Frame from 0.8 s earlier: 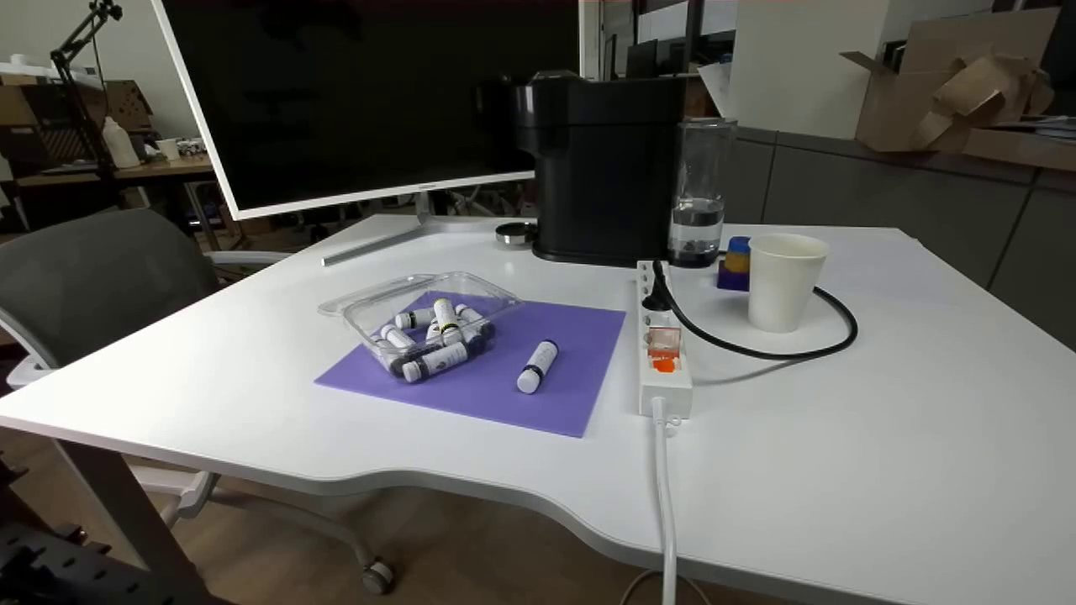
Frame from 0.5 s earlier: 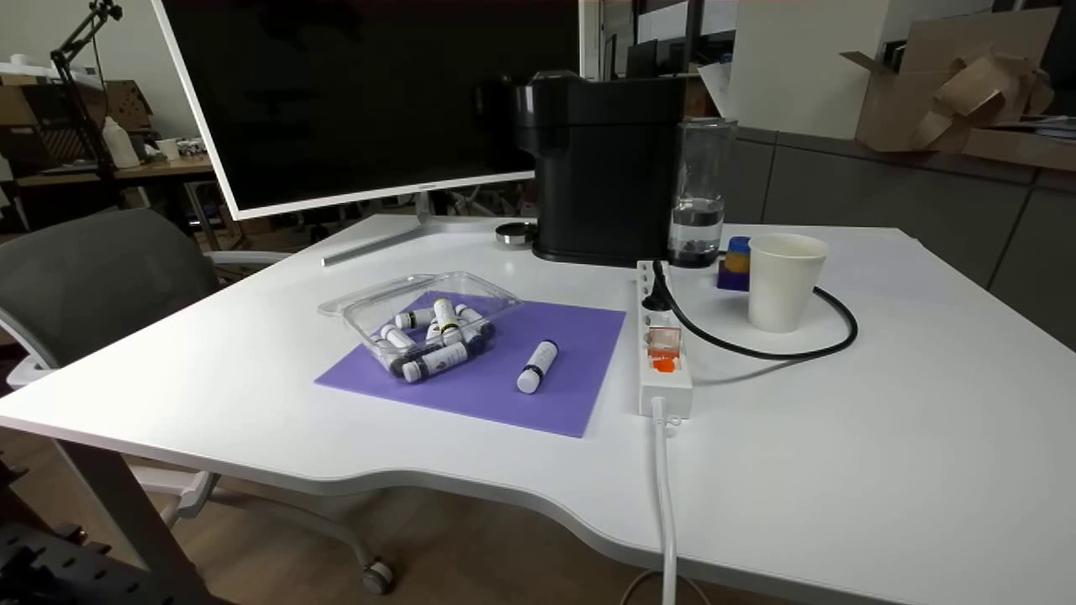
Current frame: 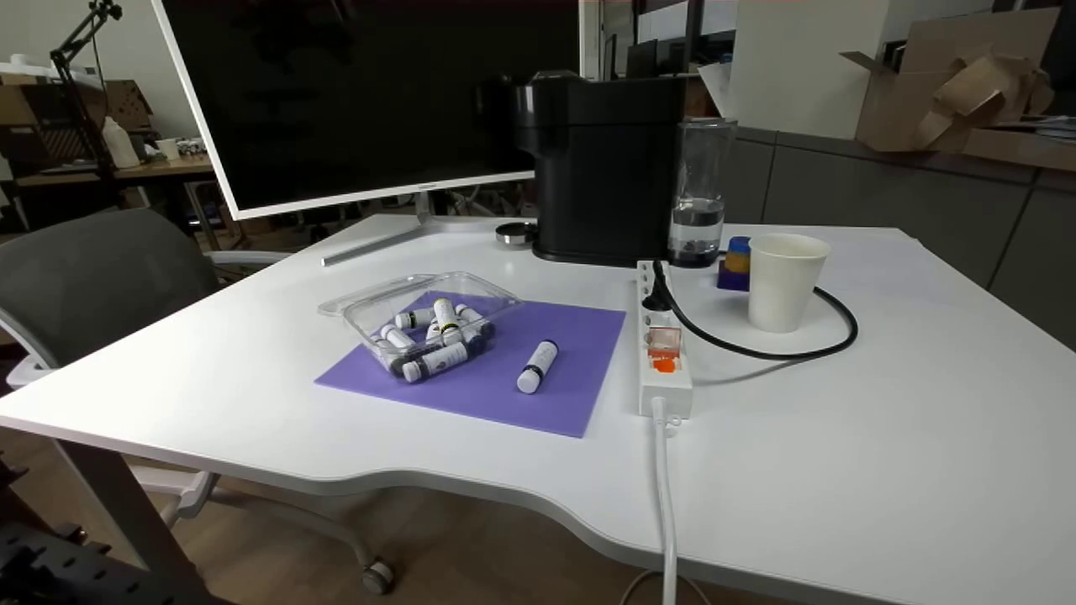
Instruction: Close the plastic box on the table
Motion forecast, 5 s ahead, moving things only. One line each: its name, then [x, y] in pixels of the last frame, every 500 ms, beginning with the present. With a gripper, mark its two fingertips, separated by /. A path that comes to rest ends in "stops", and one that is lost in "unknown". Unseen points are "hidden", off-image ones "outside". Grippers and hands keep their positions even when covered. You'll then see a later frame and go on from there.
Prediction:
black two-finger gripper: outside outside [335, 220]/[429, 185] [309, 263]/[395, 223] [298, 297]/[377, 250] [305, 316]/[370, 263] [315, 325]/[364, 268] [330, 341]/[367, 284] [335, 341]/[364, 284] [335, 324]/[355, 266] [353, 298]/[368, 239]

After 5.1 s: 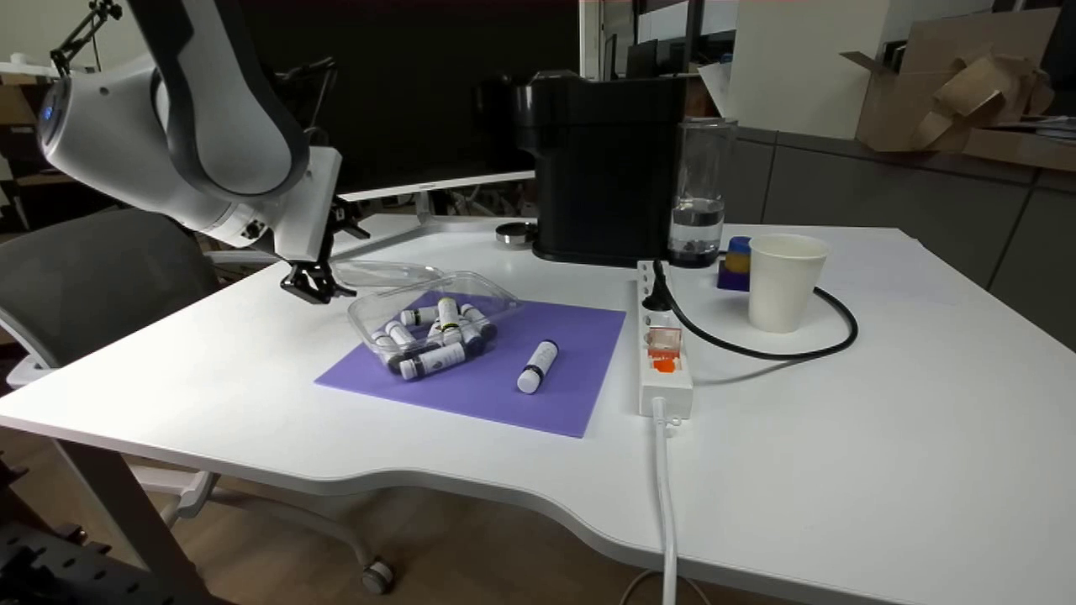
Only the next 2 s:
clear plastic box with hinged lid: [424, 313] [420, 289] [422, 279] [425, 284] [432, 311]
black two-finger gripper: [356, 294]/[370, 235] [350, 245]/[364, 188] [355, 198]/[384, 137] [384, 184]/[450, 135] [444, 218]/[514, 187]

